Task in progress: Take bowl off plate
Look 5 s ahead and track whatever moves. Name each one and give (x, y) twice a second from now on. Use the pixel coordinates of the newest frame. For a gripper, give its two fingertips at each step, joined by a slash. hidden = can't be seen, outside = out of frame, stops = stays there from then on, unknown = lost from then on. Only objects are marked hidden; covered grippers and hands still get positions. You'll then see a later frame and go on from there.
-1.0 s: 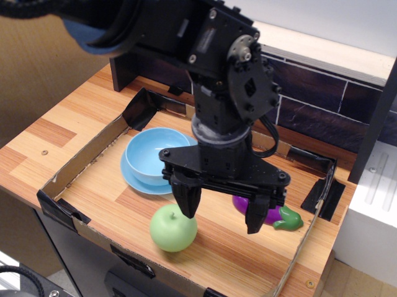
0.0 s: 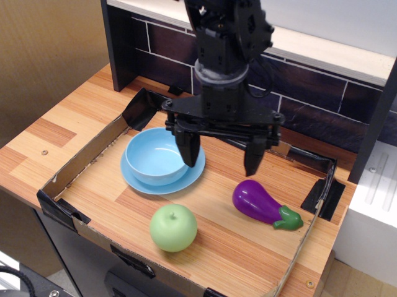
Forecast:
light blue bowl: (158, 157) (158, 157) (158, 157) (157, 157) (154, 148) (193, 157) (233, 192) (244, 227) (257, 253) (247, 251) (241, 250)
black robot gripper: (190, 166)/(250, 176) (164, 155)/(217, 165) (160, 154)/(210, 161) (176, 163)/(197, 166) (179, 154)/(192, 157) (222, 162)/(236, 164) (265, 200)/(282, 202) (277, 237)/(293, 238) (292, 265)/(308, 267) (277, 267)/(314, 270) (262, 267)/(329, 271)

